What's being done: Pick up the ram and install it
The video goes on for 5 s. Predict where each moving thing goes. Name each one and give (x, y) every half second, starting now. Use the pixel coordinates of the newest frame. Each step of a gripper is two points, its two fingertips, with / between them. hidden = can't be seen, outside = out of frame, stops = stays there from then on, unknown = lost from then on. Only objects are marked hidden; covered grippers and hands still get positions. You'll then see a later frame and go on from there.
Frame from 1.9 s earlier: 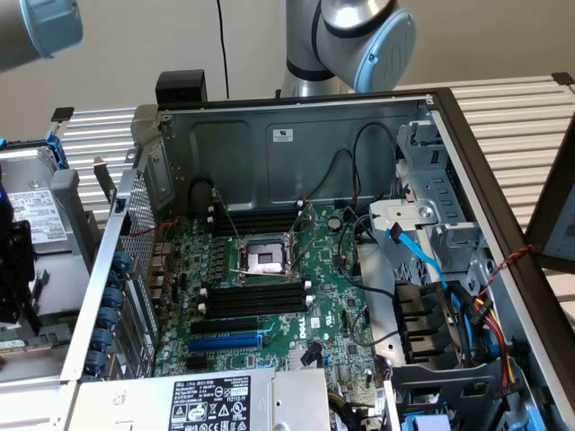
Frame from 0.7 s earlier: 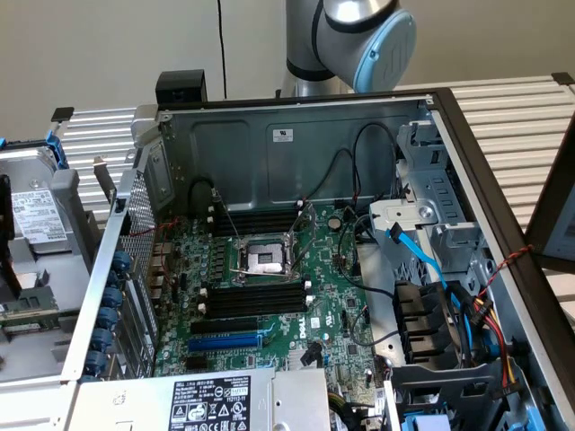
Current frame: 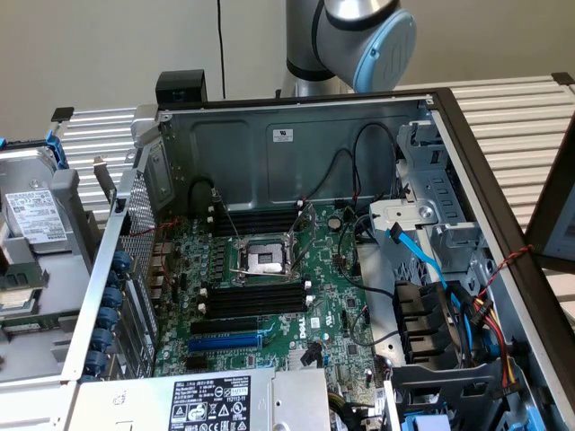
green RAM stick: (7, 283) (5, 261) (4, 239) (3, 218) (2, 205) (2, 199) (5, 199) (9, 198) (15, 196) (30, 195) (47, 194)
black robot gripper: (2, 275)/(4, 270) outside outside outside outside outside outside outside (22, 194)/(25, 189) (40, 192)/(42, 186) (61, 189)/(64, 184)

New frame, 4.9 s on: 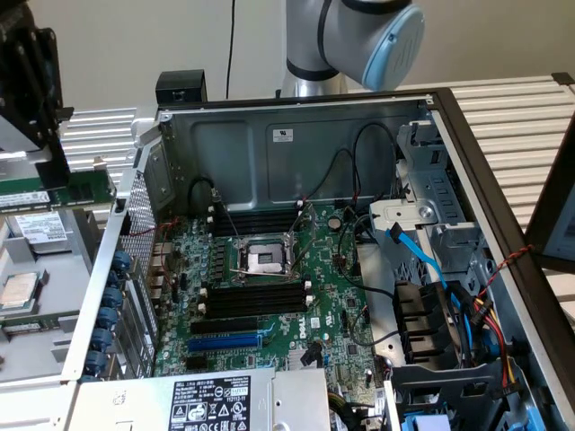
green RAM stick: (43, 194) (63, 193) (83, 192) (105, 190) (129, 188) (152, 185) (176, 182) (199, 179) (221, 177) stops
black robot gripper: (57, 189)/(59, 184) (79, 188)/(81, 183) (101, 187)/(103, 182) (124, 185)/(126, 180) (149, 183)/(150, 178) (173, 181)/(174, 175) (197, 178)/(198, 173) (221, 176)/(222, 170) (243, 173)/(243, 168) stops

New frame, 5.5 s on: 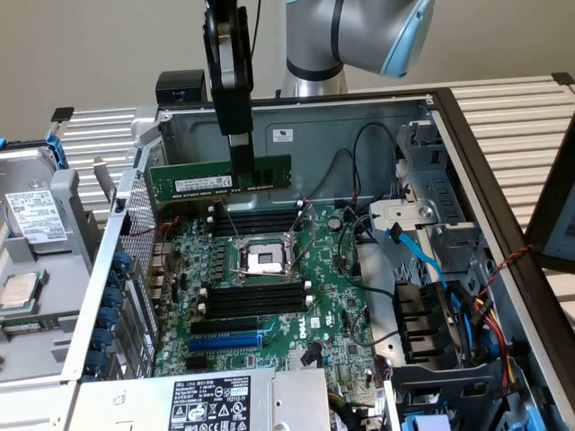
green RAM stick: (221, 178) (226, 183) (235, 190) (244, 195) (251, 200) (257, 207) (258, 211) (259, 216) (260, 220) (260, 224) (260, 228)
black robot gripper: (243, 174)/(243, 169) (248, 180)/(249, 174) (256, 187)/(257, 181) (264, 191)/(265, 186) (271, 197)/(272, 191) (277, 203)/(277, 198) (278, 208)/(278, 202) (278, 213)/(278, 207) (278, 217)/(278, 212) (278, 222)/(278, 216) (277, 226)/(277, 221)

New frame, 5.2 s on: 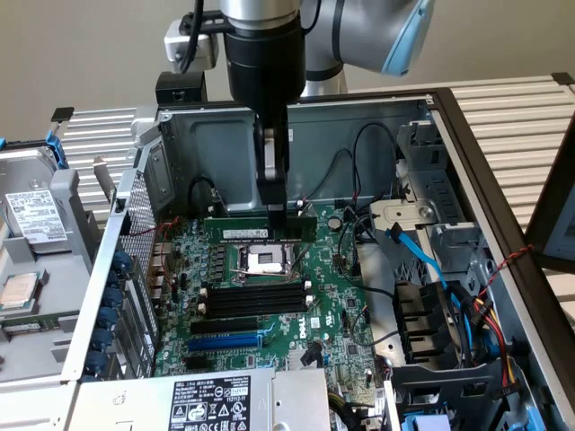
green RAM stick: (261, 230) (258, 233) (255, 236) (253, 242) (252, 248) (252, 255) (253, 263) (255, 273) (256, 279) (257, 284) (257, 286)
black robot gripper: (277, 228)/(277, 223) (273, 231)/(273, 226) (269, 234)/(269, 228) (267, 240)/(267, 234) (267, 247)/(267, 242) (267, 254)/(267, 248) (268, 261)/(268, 256) (268, 271)/(268, 266) (269, 277)/(269, 272) (270, 282)/(270, 277) (270, 284)/(270, 278)

